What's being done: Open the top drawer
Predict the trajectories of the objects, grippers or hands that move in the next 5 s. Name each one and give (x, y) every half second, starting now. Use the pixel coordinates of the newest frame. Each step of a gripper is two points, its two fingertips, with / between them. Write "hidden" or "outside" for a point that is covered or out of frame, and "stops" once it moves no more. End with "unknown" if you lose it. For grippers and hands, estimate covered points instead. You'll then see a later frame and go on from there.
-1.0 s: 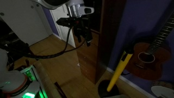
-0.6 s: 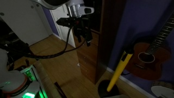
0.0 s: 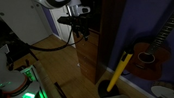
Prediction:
wooden drawer with metal knob: (88, 35) (88, 35) (88, 35) (88, 35) (88, 35) (88, 35) (88, 35) (88, 35) (87, 35) (85, 36) (83, 37)
gripper: (87, 40)/(79, 38) (86, 37)/(79, 36) (87, 36)/(80, 33) (86, 36)/(80, 32) (87, 36)/(80, 33) (85, 37)/(82, 35) (83, 36)/(82, 36) (83, 36)/(82, 36) (82, 37)/(81, 36) (80, 38)/(79, 37) (78, 39)/(77, 39)

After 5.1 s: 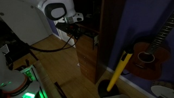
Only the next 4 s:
wooden drawer with metal knob: (83, 37) (81, 38) (79, 39) stops
gripper: (77, 39)/(76, 39) (75, 41)/(74, 40) (73, 42)/(72, 42) (71, 44)/(70, 42) (65, 45)/(59, 42) (65, 41)/(58, 37) (64, 33)/(58, 29) (66, 22)/(61, 19) (68, 16)/(63, 13)

